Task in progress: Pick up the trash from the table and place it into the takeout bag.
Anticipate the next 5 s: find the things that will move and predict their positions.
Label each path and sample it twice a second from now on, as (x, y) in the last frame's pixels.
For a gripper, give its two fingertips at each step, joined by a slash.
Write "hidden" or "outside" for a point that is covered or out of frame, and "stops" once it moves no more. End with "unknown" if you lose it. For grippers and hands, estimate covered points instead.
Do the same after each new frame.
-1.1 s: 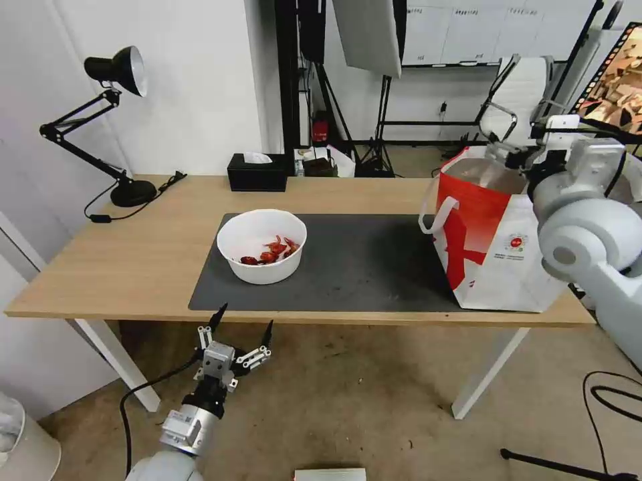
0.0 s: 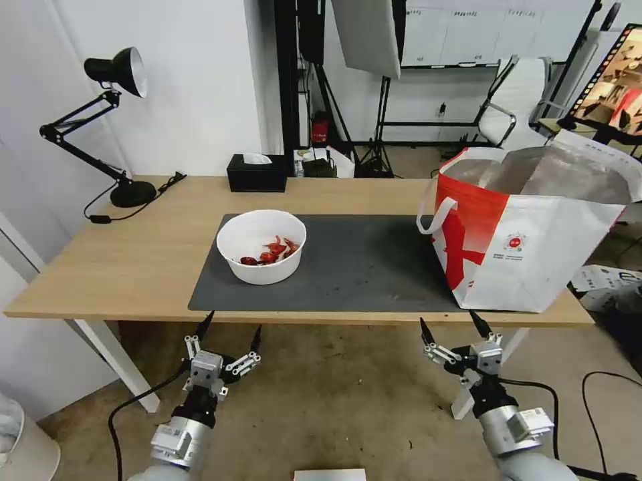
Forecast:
white bowl with red crayfish shells: (262, 247) (262, 247) (262, 247) (262, 247) (262, 247) (262, 247) (263, 248) (268, 243) (284, 204) (344, 151) (451, 115)
robot's left gripper: (211, 314)/(260, 327) (211, 315)/(260, 328) (161, 251)/(211, 251) (184, 237)/(221, 234) (201, 239)/(235, 237) (209, 238)/(240, 235) (227, 241)/(240, 240) (233, 240)/(233, 240) (243, 180)/(243, 180) (298, 132)/(298, 132) (416, 73)/(416, 73)

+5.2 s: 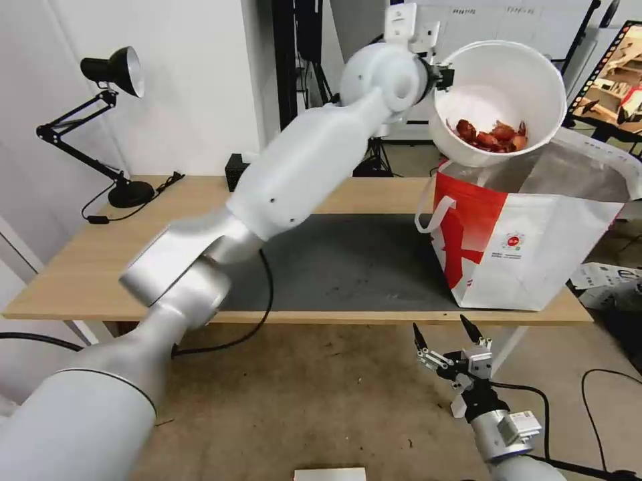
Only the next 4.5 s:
white bowl with red crayfish shells: (497, 103) (490, 128) (499, 115) (502, 158) (504, 183) hidden hidden hidden hidden hidden
robot's left gripper: (444, 74)/(444, 74) (450, 96)/(450, 96) (456, 82)/(456, 82) (476, 126)/(476, 126) (468, 158)/(483, 163) (416, 154)/(456, 167) (290, 196)/(333, 208) (211, 274)/(257, 280) (205, 307)/(251, 313) (201, 309)/(247, 314)

